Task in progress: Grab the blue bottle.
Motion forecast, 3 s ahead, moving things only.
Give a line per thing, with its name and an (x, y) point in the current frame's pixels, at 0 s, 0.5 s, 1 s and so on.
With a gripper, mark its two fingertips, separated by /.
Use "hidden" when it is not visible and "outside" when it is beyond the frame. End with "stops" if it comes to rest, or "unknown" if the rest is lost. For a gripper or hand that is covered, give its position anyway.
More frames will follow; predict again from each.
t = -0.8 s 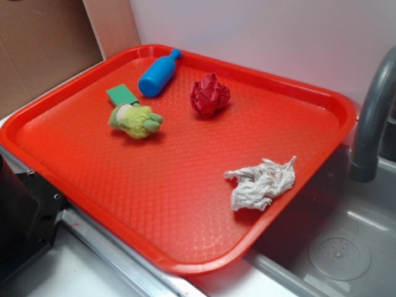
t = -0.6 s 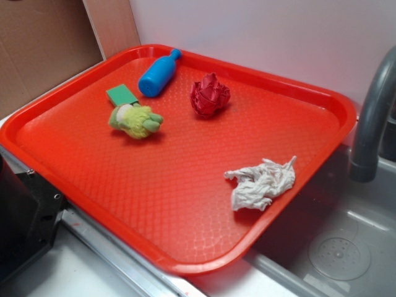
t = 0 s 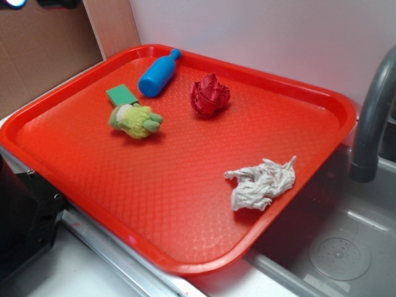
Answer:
blue plastic bottle: (159, 74) (159, 74) (159, 74) (159, 74) (160, 74) (154, 50) (150, 35)
robot's right gripper: (19, 7)/(64, 7) (79, 33)/(124, 27) (115, 59)/(157, 57) (137, 78)/(175, 79) (146, 83)/(176, 83) (141, 68)/(174, 67) (130, 37)/(167, 38)

